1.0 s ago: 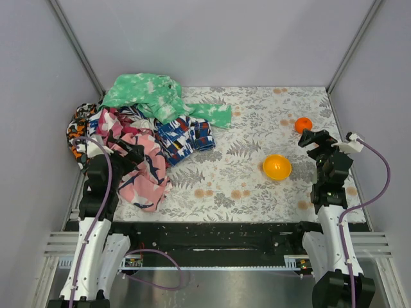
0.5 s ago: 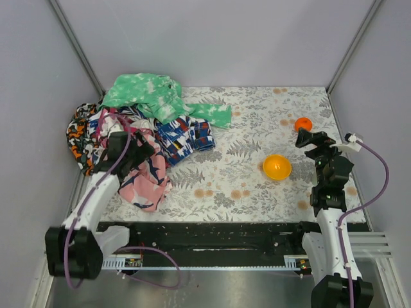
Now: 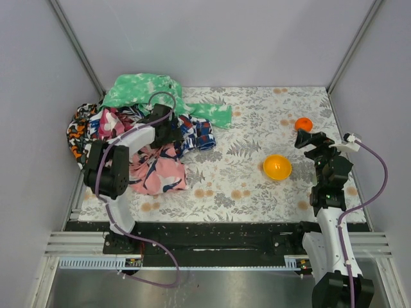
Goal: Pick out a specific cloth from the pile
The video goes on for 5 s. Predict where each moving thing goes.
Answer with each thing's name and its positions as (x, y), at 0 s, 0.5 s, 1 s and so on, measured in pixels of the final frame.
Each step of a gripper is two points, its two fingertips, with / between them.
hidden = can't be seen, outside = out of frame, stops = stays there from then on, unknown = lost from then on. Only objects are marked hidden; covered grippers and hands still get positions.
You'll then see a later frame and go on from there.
white cloth: hidden hidden (149, 144) (149, 144) (149, 144) (149, 144) (149, 144) (170, 138) (225, 81) (262, 87) (270, 115)
pink and navy patterned cloth: (154, 168) (170, 144) (166, 114) (158, 109) (155, 108) (151, 107) (150, 107) (151, 111) (154, 116) (154, 116) (151, 112)
blue patterned cloth: (186, 134) (192, 116) (184, 95) (197, 100) stops
green tie-dye cloth: (160, 99) (158, 94) (165, 106) stops
magenta camouflage cloth: (116, 124) (118, 118) (115, 103) (123, 97) (122, 97) (122, 97) (122, 97) (122, 99) (124, 102) (124, 103) (121, 105)
left gripper: (180, 137)/(173, 131) (179, 116)/(171, 113) (152, 84)/(142, 83) (146, 82)/(134, 79) (135, 85)/(123, 82) (125, 88)/(110, 84) (122, 91)/(96, 83) (124, 90)/(95, 84) (128, 86)/(94, 86) (124, 64)/(86, 82) (164, 136)/(152, 115)
right gripper: (296, 146)/(306, 157) (296, 146)/(306, 157) (297, 147)/(306, 157) (240, 142)/(251, 154) (176, 149)/(188, 156) (153, 141)/(163, 147) (150, 137)/(155, 143) (182, 130)/(185, 134) (231, 79)/(233, 85) (265, 81)/(268, 84) (264, 106)/(277, 110)

